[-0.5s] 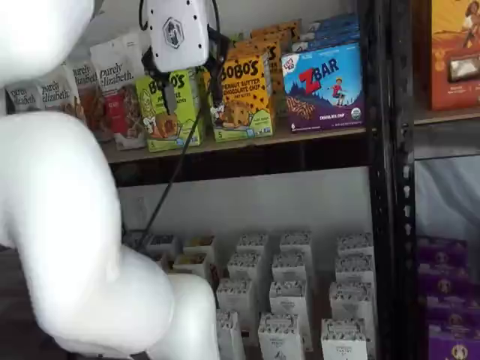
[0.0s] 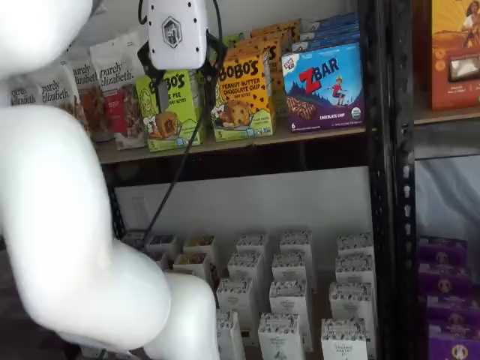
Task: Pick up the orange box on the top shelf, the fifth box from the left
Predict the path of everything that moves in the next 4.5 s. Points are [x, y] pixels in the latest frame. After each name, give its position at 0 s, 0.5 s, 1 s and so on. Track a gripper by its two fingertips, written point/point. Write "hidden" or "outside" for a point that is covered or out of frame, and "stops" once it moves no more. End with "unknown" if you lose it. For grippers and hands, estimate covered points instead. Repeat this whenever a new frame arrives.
gripper: [168, 107]/[211, 109] [169, 113]/[210, 112] [171, 111]/[210, 108] [189, 99]/[227, 94] [200, 88]/[237, 81] [203, 87]/[239, 80] [205, 80]/[241, 72] [205, 74]/[241, 66] stops

